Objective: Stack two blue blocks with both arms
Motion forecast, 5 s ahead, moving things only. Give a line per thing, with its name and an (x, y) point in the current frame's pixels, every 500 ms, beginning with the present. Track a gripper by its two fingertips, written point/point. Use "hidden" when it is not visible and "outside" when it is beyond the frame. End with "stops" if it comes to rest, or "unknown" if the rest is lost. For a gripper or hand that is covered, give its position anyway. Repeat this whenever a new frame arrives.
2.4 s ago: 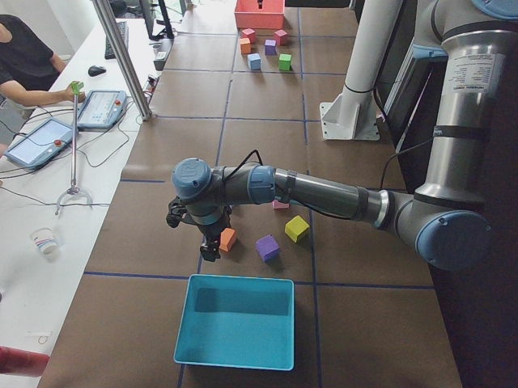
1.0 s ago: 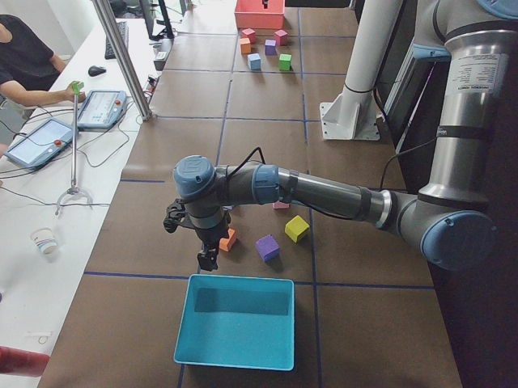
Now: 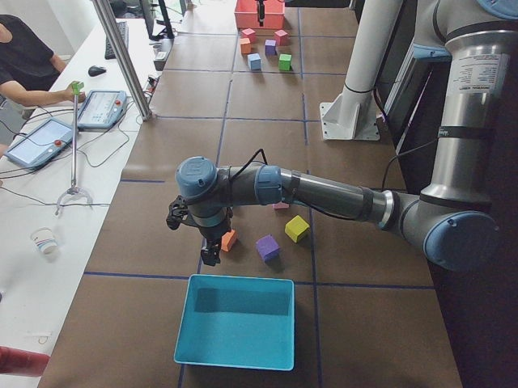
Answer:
light blue block: (254, 61) (254, 61) (254, 61) (254, 61) (254, 61) (254, 61) (254, 61) (254, 61) (254, 61) (254, 61) (254, 75)
robot's right gripper: (263, 29)/(261, 25) (257, 43)/(256, 37) (255, 51)/(252, 43) (257, 57)/(254, 50) (255, 64)/(252, 55) (255, 65)/(252, 56) (253, 63)/(251, 55) (255, 62)/(252, 53) (257, 65)/(254, 56) (258, 67)/(256, 60) (253, 72)/(252, 67)

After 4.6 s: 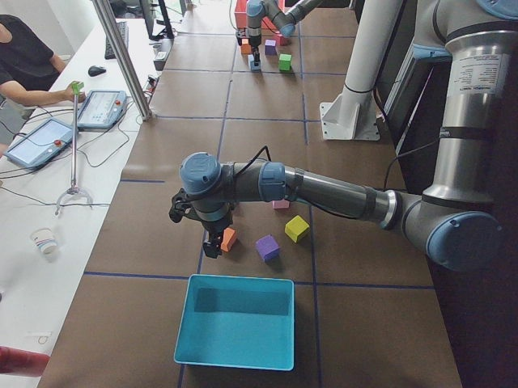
light blue block: (254, 61) (253, 78) (253, 94) (253, 105) (253, 111) (254, 116) stops
robot's left gripper: (219, 253)/(229, 225) (219, 253)/(229, 225) (221, 253)/(231, 225) (224, 251)/(233, 223) (223, 248)/(234, 220) (223, 247)/(233, 219) (226, 231)/(238, 205) (226, 210)/(239, 191) (223, 198)/(234, 182) (222, 201)/(234, 185) (222, 204)/(233, 189)
robot's right gripper: (258, 67)/(256, 61) (253, 76)/(253, 71) (255, 99)/(256, 94) (255, 116)/(257, 109) (256, 120)/(258, 114) (257, 123)/(258, 114) (254, 100)/(256, 91) (257, 60)/(259, 55) (257, 37)/(258, 32) stops

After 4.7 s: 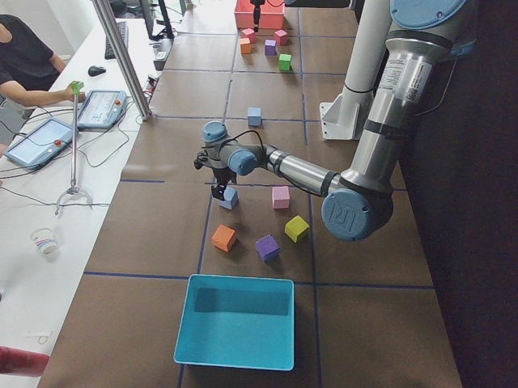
light blue block: (228, 198) (228, 198) (231, 179) (235, 147) (239, 118) (245, 114) (250, 110) (256, 107) stops
robot's left gripper: (224, 200)/(235, 185) (222, 206)/(233, 191) (223, 205)/(233, 192) (225, 175)/(229, 167) (239, 121)/(241, 114) (247, 107)/(249, 101) (252, 111)/(253, 105) (255, 111)/(256, 105) (257, 110)/(258, 104) (257, 111)/(258, 105) (256, 110)/(258, 99)

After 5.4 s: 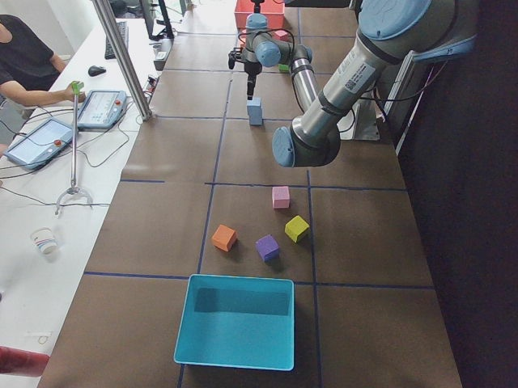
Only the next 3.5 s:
robot's left gripper: (250, 101)/(252, 88) (246, 108)/(249, 92) (229, 149)/(238, 131) (210, 201)/(224, 180) (204, 241)/(218, 216) (207, 242)/(220, 216) (211, 245)/(224, 219) (215, 247)/(227, 221)
robot's right gripper: (258, 30)/(258, 25) (257, 29)/(257, 23) (255, 18)/(254, 12) (257, 4)/outside (261, 3)/outside stops

